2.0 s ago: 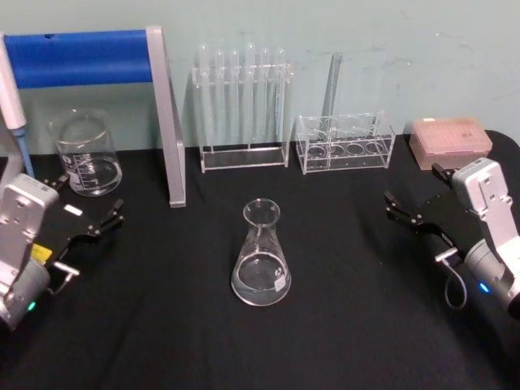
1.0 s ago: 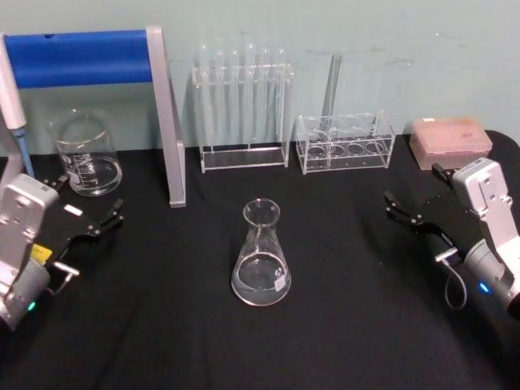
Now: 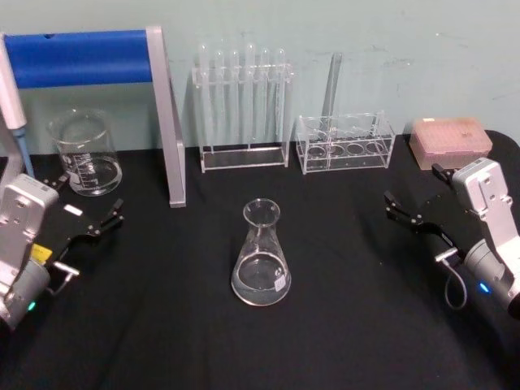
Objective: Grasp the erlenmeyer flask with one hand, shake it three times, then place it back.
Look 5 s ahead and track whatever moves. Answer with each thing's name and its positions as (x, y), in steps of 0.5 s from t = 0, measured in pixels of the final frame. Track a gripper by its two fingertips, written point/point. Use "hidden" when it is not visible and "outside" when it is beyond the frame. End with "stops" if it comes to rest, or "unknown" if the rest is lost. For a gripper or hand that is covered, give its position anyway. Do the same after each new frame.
robot's right gripper: (391, 194)/(436, 168) (381, 200)/(425, 173) (344, 223)/(384, 193) (300, 254)/(335, 219) (274, 261)/(307, 223) (252, 249)/(285, 211) (244, 240)/(278, 204) (239, 235)/(273, 200) (238, 235)/(272, 200) (243, 228)/(266, 204) (247, 224)/(263, 208)

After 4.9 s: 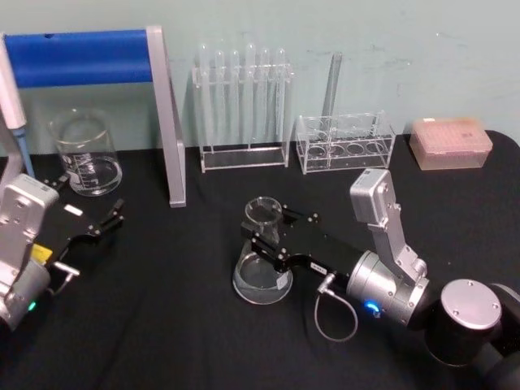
glass erlenmeyer flask: (262, 254) (276, 227) (287, 201) (288, 202) (280, 206) (232, 241) (193, 285) (233, 241) (319, 180) (302, 190) (284, 201)
robot's right gripper: (247, 224)/(263, 208) (262, 195)/(279, 180) (273, 167)/(292, 151) (274, 167)/(293, 152) (267, 173)/(285, 157) (214, 209)/(231, 189) (170, 254)/(186, 230) (213, 209)/(230, 190) (306, 145)/(326, 133) (355, 129)/(377, 120) (299, 152)/(319, 139)

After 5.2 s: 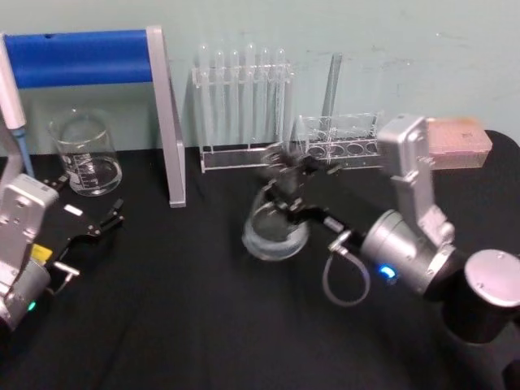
glass erlenmeyer flask: (277, 206) (269, 211) (261, 217) (259, 218) (282, 202) (306, 187) (269, 212) (221, 253) (233, 245) (276, 209) (333, 175)
robot's right gripper: (261, 171)/(279, 156) (191, 226)/(207, 204) (184, 234)/(200, 212) (256, 173)/(274, 157) (335, 130)/(355, 119) (335, 132)/(355, 121) (247, 178)/(266, 162) (194, 224)/(211, 203) (188, 233)/(204, 211) (245, 182)/(263, 165) (327, 138)/(347, 126)

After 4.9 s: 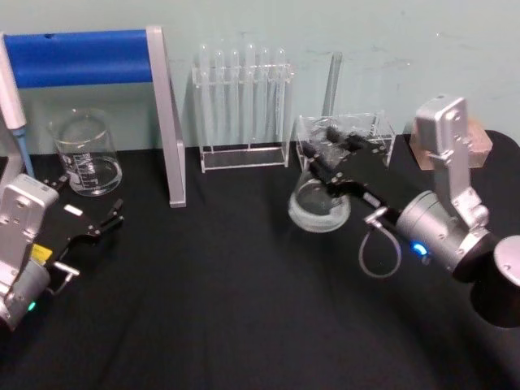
glass erlenmeyer flask: (323, 180) (351, 168) (326, 179) (247, 221) (215, 251) (221, 251) (226, 252) (230, 255) (230, 262) (231, 269) (231, 272)
robot's right gripper: (312, 143)/(333, 131) (359, 129)/(380, 119) (321, 140)/(341, 129) (221, 191)/(240, 174) (191, 217)/(209, 197) (208, 200)/(225, 181) (210, 207)/(228, 190) (211, 225)/(228, 207) (211, 233)/(228, 216) (212, 237)/(228, 221) (212, 241)/(229, 224)

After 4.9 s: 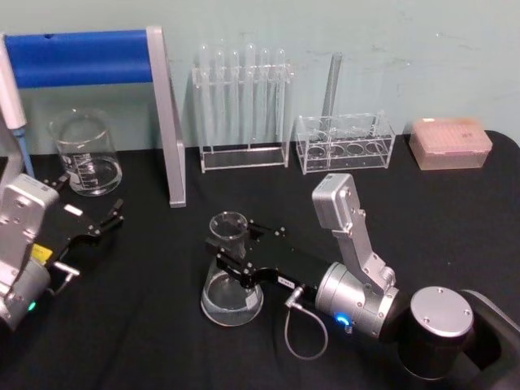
robot's right gripper: (212, 241)/(229, 224) (213, 241)/(229, 225) (210, 247)/(232, 225) (204, 253)/(239, 218) (212, 262)/(245, 222) (249, 278)/(277, 232) (307, 213)/(346, 185) (320, 201)/(364, 184) stops

